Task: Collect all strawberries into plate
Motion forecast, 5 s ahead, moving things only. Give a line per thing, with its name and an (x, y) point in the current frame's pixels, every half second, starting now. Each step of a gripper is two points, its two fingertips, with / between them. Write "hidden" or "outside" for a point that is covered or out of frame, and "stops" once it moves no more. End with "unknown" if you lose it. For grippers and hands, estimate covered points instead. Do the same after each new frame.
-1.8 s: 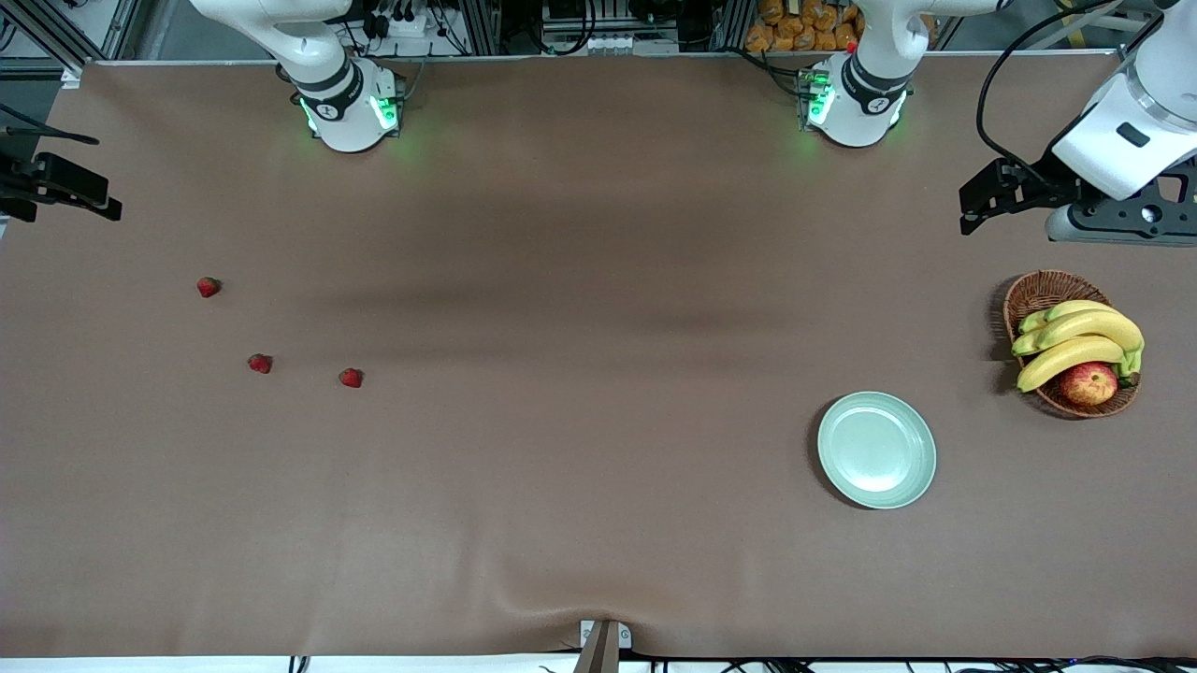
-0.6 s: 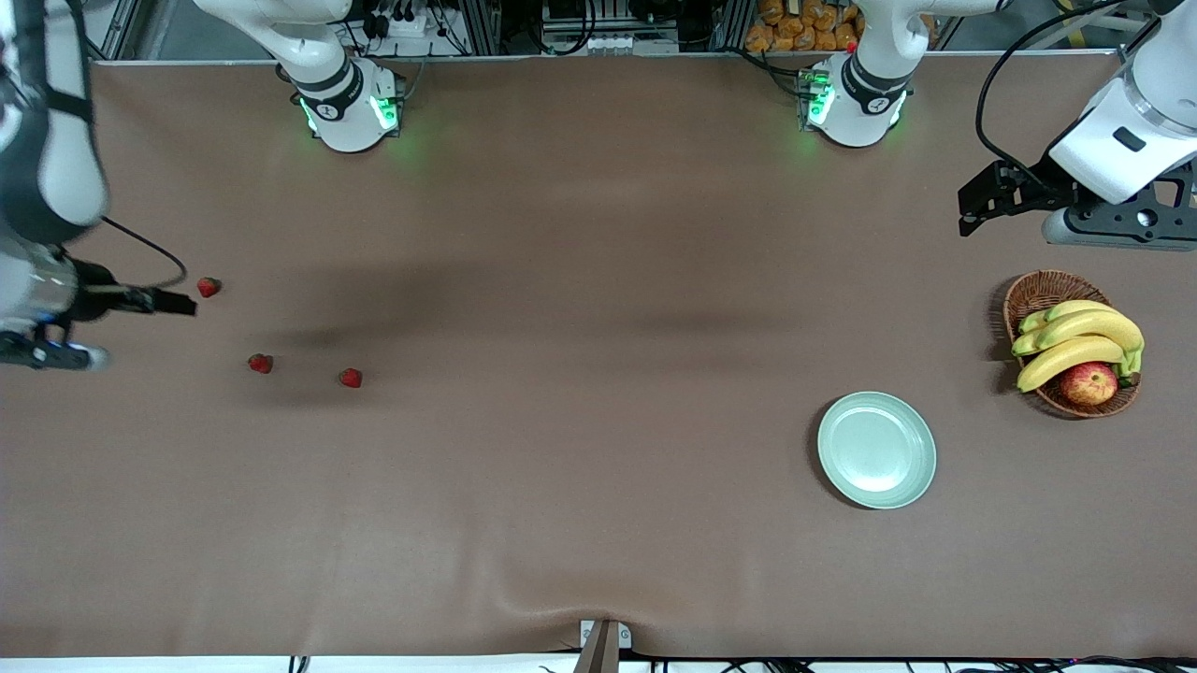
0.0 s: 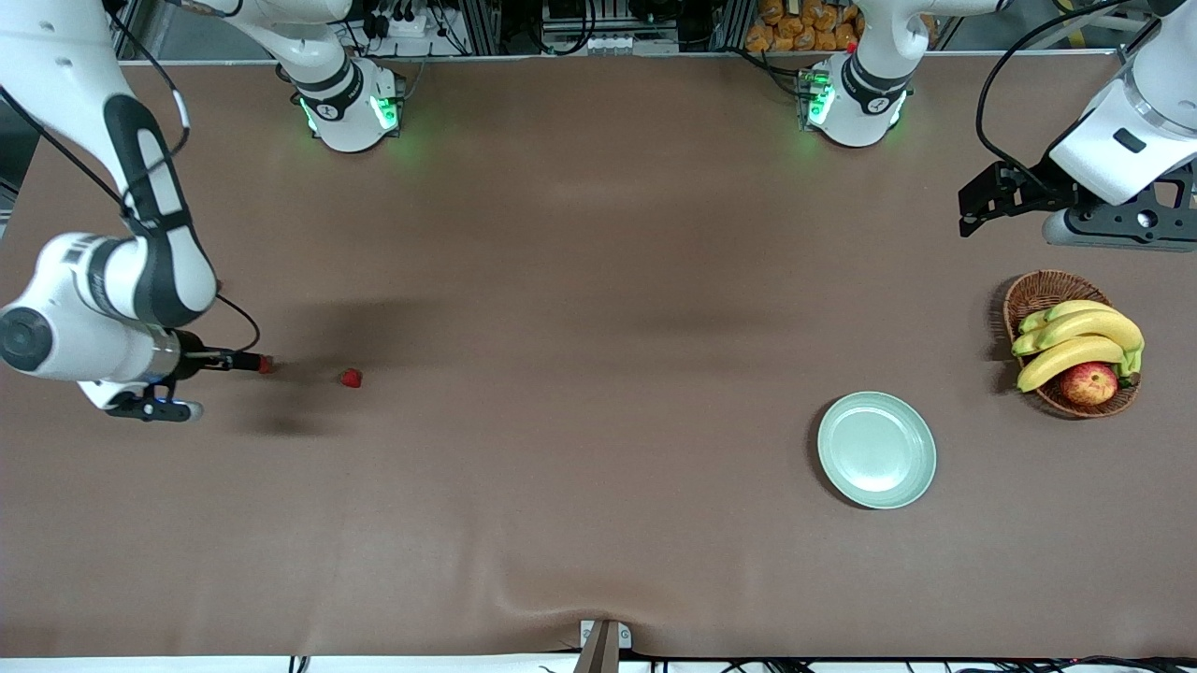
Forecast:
red strawberry: (260, 363) hidden hidden hidden hidden hidden hidden hidden hidden (582, 336) (582, 336)
robot's left gripper: (964, 232)/(1043, 237) (964, 232)/(1043, 237) (964, 232)/(1043, 237) (964, 232)/(1043, 237) (964, 232)/(1043, 237) (972, 241)/(1050, 245) (989, 296)/(1057, 289) (861, 336)/(924, 330) (755, 375)/(812, 363) (680, 388)/(730, 368) (598, 382)/(640, 354)
robot's right gripper: (204, 359)/(254, 363) (228, 368)/(274, 370) (237, 365)/(272, 367) (249, 365)/(264, 366) (244, 389)/(260, 388) (341, 394)/(359, 393) (504, 347)/(521, 344) (566, 335)/(581, 331) (553, 348)/(580, 342) (447, 368)/(493, 360) (312, 384)/(356, 375)

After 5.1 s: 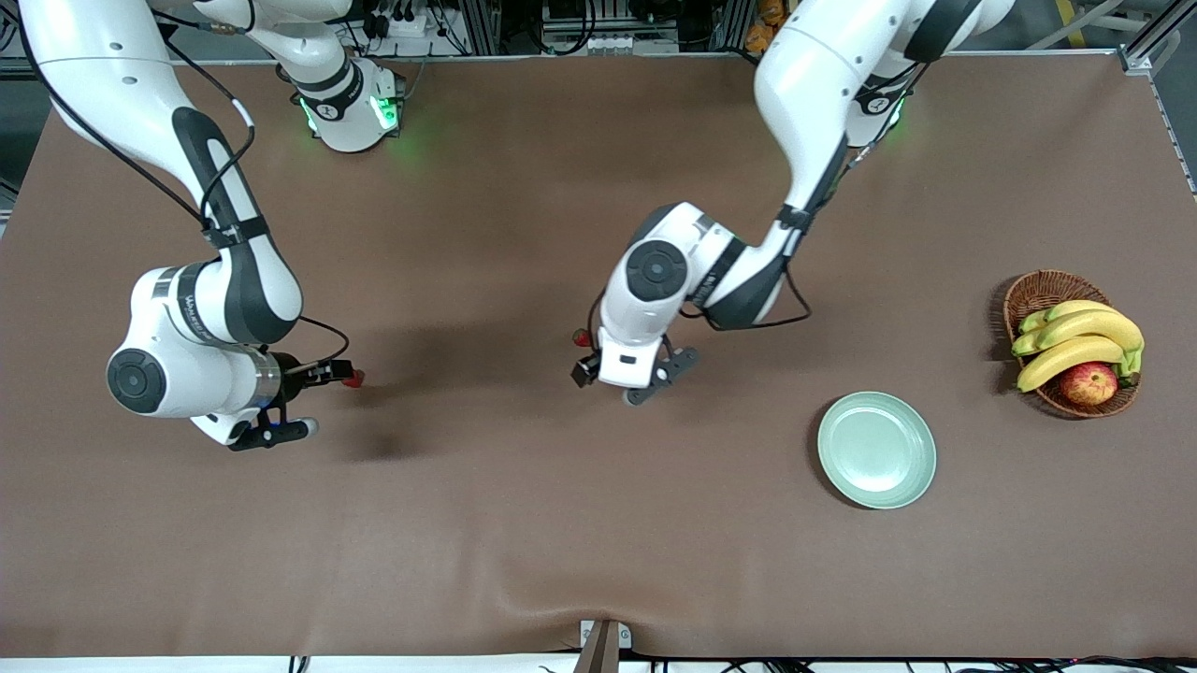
robot's left gripper: (588, 379)/(629, 350) (561, 357)/(593, 323) (564, 362)/(591, 325) (566, 360)/(592, 324) (569, 347)/(579, 333) (625, 399)/(632, 384) (766, 463)/(767, 445) (893, 474)/(887, 456) (866, 448)/(861, 431) (871, 464)/(861, 420) (802, 458)/(800, 406)
robot's right gripper: (306, 382)/(350, 373) (316, 384)/(355, 376) (324, 386)/(362, 379) (331, 381)/(365, 375) (336, 382)/(364, 375) (344, 381)/(358, 377) (354, 402)/(369, 398) (461, 373)/(477, 372) (531, 334)/(547, 333) (547, 344)/(566, 342) (471, 361)/(518, 363)

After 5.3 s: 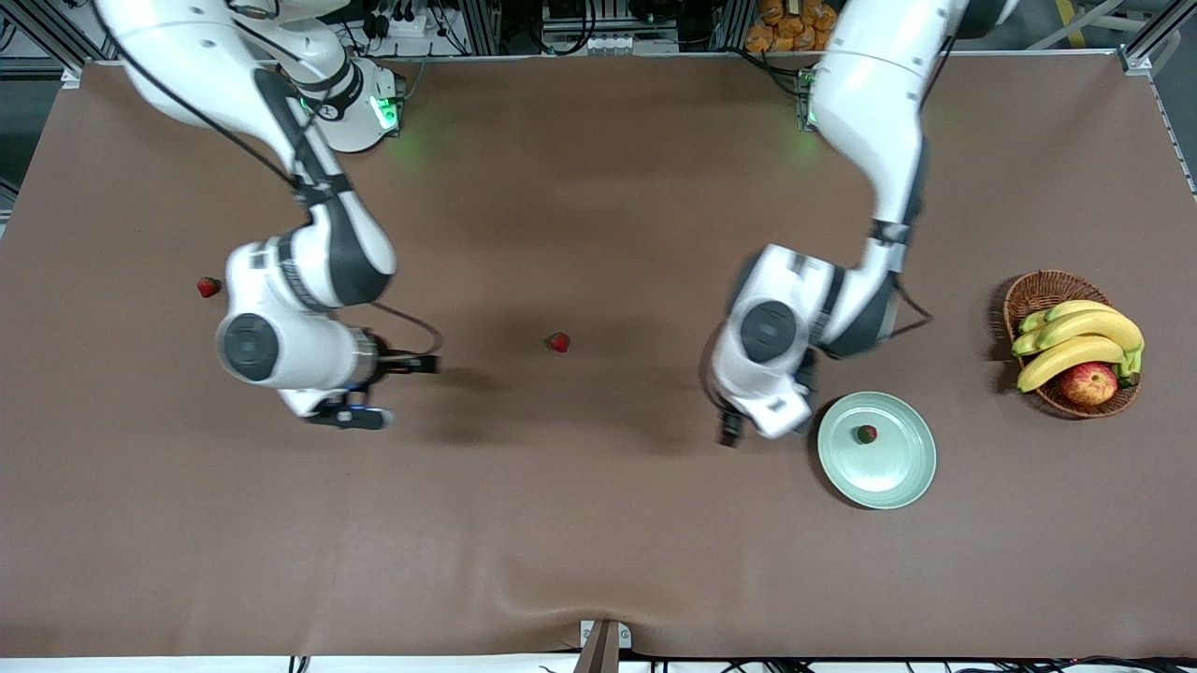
red strawberry: (208, 286) (208, 286) hidden hidden hidden hidden hidden hidden (195, 323) (294, 353) (434, 360)
robot's left gripper: (723, 430)/(731, 379) (606, 370)/(629, 327) (563, 361)/(590, 325) (551, 355)/(581, 323) (546, 354)/(577, 323) (545, 357)/(575, 326) (548, 352)/(568, 333) (564, 358)/(575, 347) (704, 445)/(710, 428) (891, 468)/(889, 448) (906, 458)/(905, 439)
robot's right gripper: (379, 362)/(429, 365) (240, 339)/(291, 336) (162, 304)/(209, 297) (175, 289)/(218, 282) (182, 284)/(223, 280) (185, 284)/(222, 280) (195, 285)/(219, 282) (201, 285)/(215, 283) (184, 311)/(201, 308) (294, 349)/(310, 344) (442, 364)/(459, 360)

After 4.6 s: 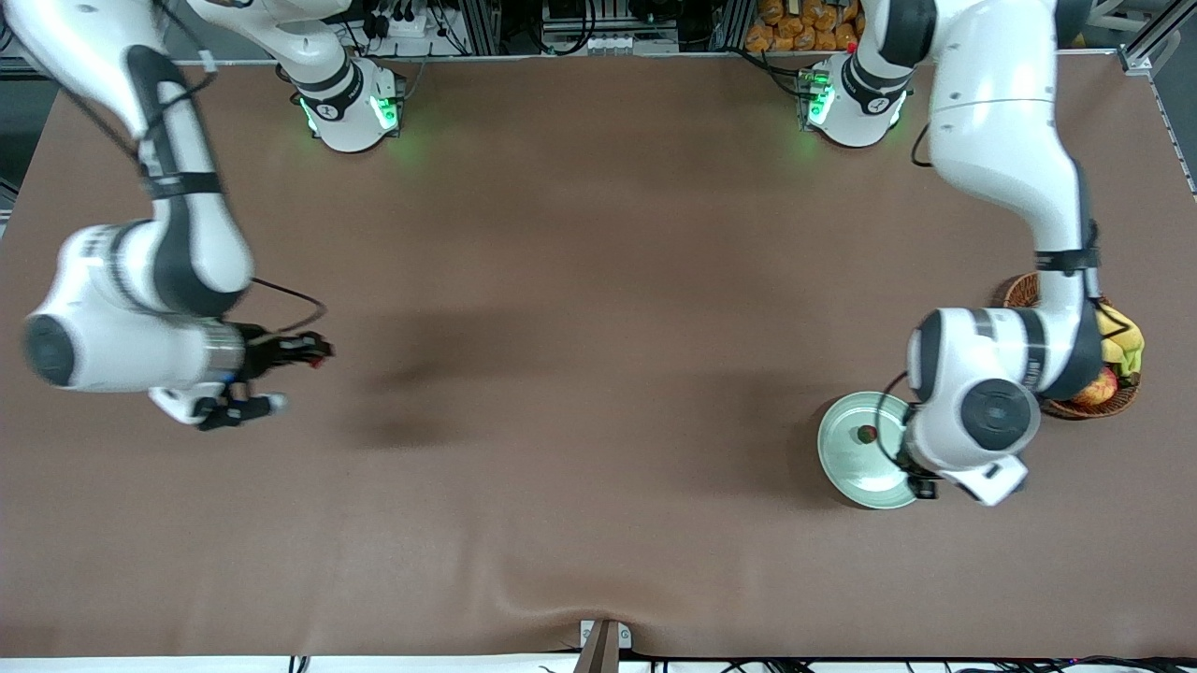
red strawberry: (314, 357) (456, 361) (531, 355) (547, 362) (545, 363) (544, 363) (544, 363) (544, 363) (544, 363) (547, 363) hidden
robot's left gripper: (907, 468)/(905, 448) (903, 458)/(903, 439) (898, 467)/(898, 435) (834, 474)/(841, 422) (719, 436)/(737, 388) (600, 397)/(631, 359) (546, 380)/(591, 363) (529, 366)/(576, 358) (529, 367)/(575, 362) (540, 369)/(559, 367) (574, 390)/(590, 384)
robot's right gripper: (314, 356)/(331, 351) (457, 360)/(474, 356) (527, 355)/(543, 350) (543, 361)/(562, 355) (465, 384)/(514, 369) (278, 349)/(343, 335) (97, 280)/(169, 280) (21, 198)/(95, 204) (22, 190)/(92, 200) (51, 194)/(122, 199) (36, 198)/(109, 204)

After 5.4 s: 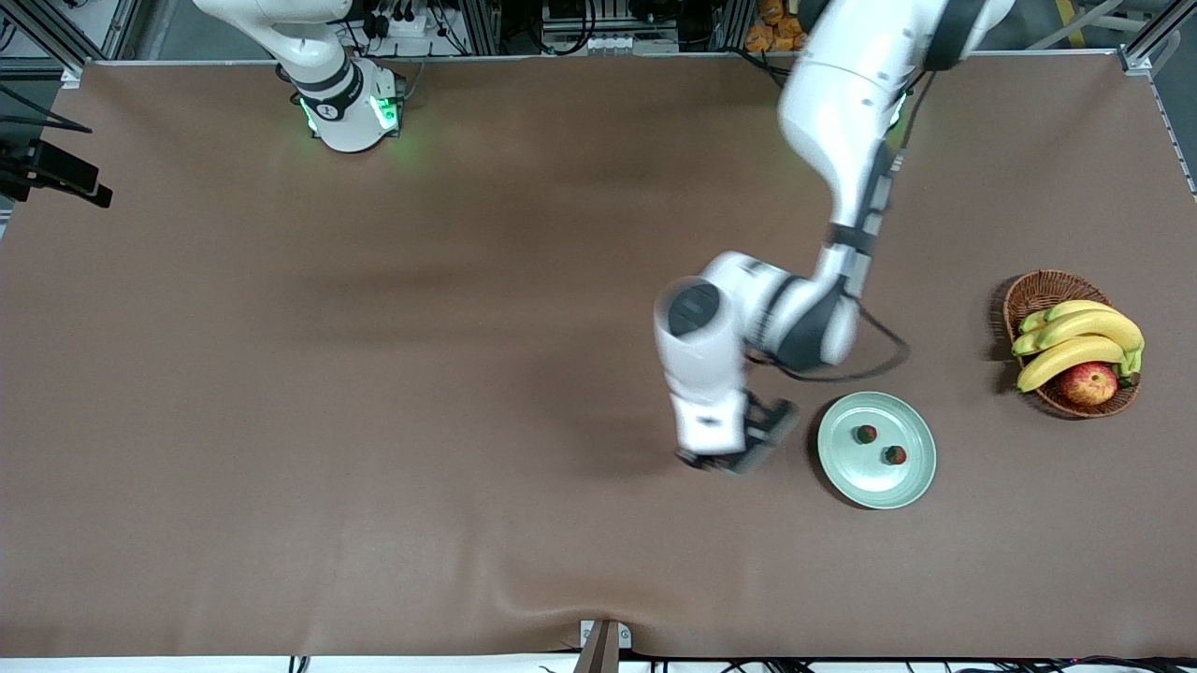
robot's left gripper: (713, 463)/(726, 450) (870, 486)/(876, 469) (869, 471)/(874, 454) (874, 484)/(887, 443) (932, 475)/(961, 425) (972, 407)/(1021, 364) (987, 323)/(1054, 297) (999, 229)/(1080, 226) (1010, 208)/(1092, 206) (1013, 201)/(1097, 210) (1011, 210)/(1095, 219)

